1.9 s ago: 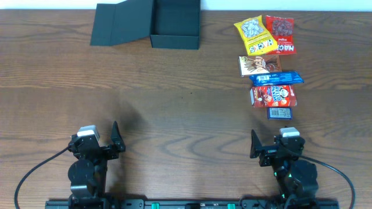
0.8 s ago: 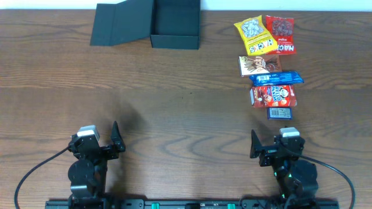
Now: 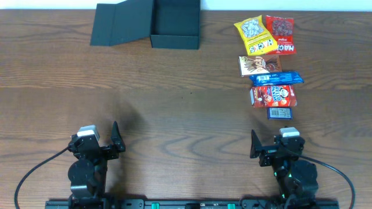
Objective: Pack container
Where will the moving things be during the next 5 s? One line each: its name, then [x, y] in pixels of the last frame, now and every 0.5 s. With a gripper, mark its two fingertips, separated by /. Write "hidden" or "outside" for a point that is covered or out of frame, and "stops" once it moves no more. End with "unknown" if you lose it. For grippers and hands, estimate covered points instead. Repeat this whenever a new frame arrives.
black box with hinged lid: [149, 23] [149, 23] [149, 23] [149, 23] [149, 23] [148, 25] [160, 41] [171, 53] [182, 63] [188, 69] [188, 69]
robot's left gripper: [86, 127]/[115, 122] [110, 121]/[124, 115] [124, 70]/[148, 64] [144, 27]/[161, 10] [159, 48]/[168, 28] [164, 43]/[166, 37] [155, 63]/[155, 62] [166, 71]/[167, 71] [161, 72]/[162, 72] [149, 72]/[169, 72] [137, 24]/[164, 20]

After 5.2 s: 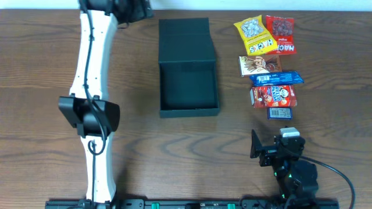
yellow Hacks candy bag: [256, 35] [256, 35] [256, 35] [256, 35] [256, 35] [256, 35] [255, 36] [252, 35] [246, 30] [239, 25] [220, 36]
robot's left gripper: [120, 17]/[146, 10] [123, 17]/[149, 10] [124, 14]/[150, 7] [117, 6]/[144, 1] [116, 7]/[144, 3] [116, 10]/[144, 6] [116, 10]/[144, 7] [116, 10]/[143, 7] [116, 10]/[143, 7] [108, 10]/[136, 6] [89, 11]/[115, 4]
robot's right gripper: [254, 130]/[284, 127] [257, 118]/[271, 121] [280, 95]/[292, 106] [284, 20]/[306, 36] [266, 7]/[291, 15] [248, 25]/[273, 28] [249, 35]/[270, 37] [260, 35]/[260, 35] [262, 14]/[262, 14] [233, 2]/[233, 2] [225, 28]/[225, 28]

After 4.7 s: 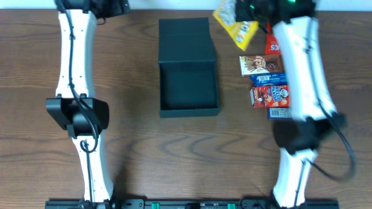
yellow Hacks candy bag: [237, 23] [209, 45] [181, 68] [170, 81] [173, 84] [175, 84] [175, 85] [176, 87] [176, 90] stops
robot's left gripper: [96, 10]/[123, 5] [91, 11]/[117, 4] [77, 12]/[103, 3] [66, 14]/[91, 3] [66, 14]/[91, 3] [66, 13]/[91, 3] [66, 13]/[91, 3] [66, 13]/[91, 3] [69, 13]/[94, 2] [94, 17]/[95, 16] [135, 55]/[136, 55]
robot's right gripper: [247, 11]/[247, 11] [194, 53]/[194, 53] [180, 60]/[180, 60] [176, 76]/[176, 76] [185, 83]/[185, 83] [183, 83]/[183, 83] [182, 90]/[182, 90] [180, 92]/[180, 92] [176, 84]/[193, 97] [187, 73]/[187, 73] [200, 77]/[200, 77]

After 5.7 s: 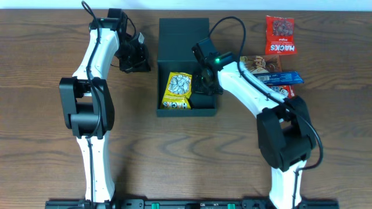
robot's left gripper: [149, 69]/[150, 69] [151, 68]/[151, 68] [151, 67]/[151, 67] [152, 67]/[152, 67] [153, 67]/[153, 66] [153, 67]/[154, 67] [157, 68]/[157, 68] [157, 68]/[157, 67] [157, 68]/[157, 67] [156, 67]/[157, 67] [153, 64]/[153, 64]
robot's right gripper: [200, 90]/[200, 90] [194, 83]/[194, 83] [197, 83]/[197, 83] [196, 85]/[196, 85] [190, 81]/[190, 81] [186, 78]/[186, 78] [192, 76]/[192, 76] [192, 80]/[192, 80] [184, 78]/[184, 78] [193, 53]/[193, 53] [274, 31]/[274, 31]

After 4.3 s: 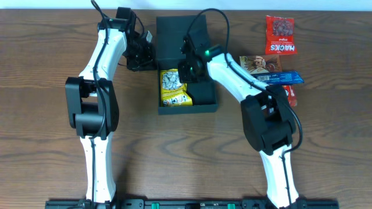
brown Pocky box: [260, 65] [260, 65] [260, 65] [260, 65] [260, 65] [260, 65] [261, 64] [261, 63] [262, 63] [261, 61] [256, 58]
robot's left gripper: [157, 67]/[157, 67] [153, 65]/[153, 65] [153, 63]/[153, 63] [151, 63]/[152, 63] [144, 62]/[145, 62] stops
robot's right gripper: [184, 77]/[184, 77] [258, 29]/[258, 29] [264, 35]/[264, 35] [240, 52]/[246, 68] [241, 49]/[250, 72] [239, 54]/[248, 76] [239, 53]/[248, 75] [242, 53]/[250, 75] [248, 54]/[250, 73] [247, 55]/[248, 70] [245, 53]/[248, 66]

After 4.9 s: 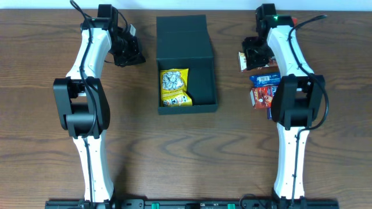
brown Pocky box: [259, 60] [241, 49] [214, 49] [209, 61] [207, 73] [203, 79] [201, 84] [200, 87] stops
robot's left gripper: [144, 60]/[145, 60] [141, 59]/[141, 59] [138, 58]/[138, 58] [138, 59]/[138, 59] [138, 60]/[138, 60] [138, 61]/[139, 61] [134, 61]/[135, 61] stops
robot's right gripper: [246, 55]/[248, 68] [240, 41]/[246, 54] [203, 58]/[215, 63] [194, 77]/[206, 77] [203, 85]/[216, 83] [195, 88]/[207, 88] [190, 93]/[212, 94] [202, 84]/[203, 84] [200, 94]/[200, 94] [199, 97]/[199, 97] [235, 31]/[235, 31]

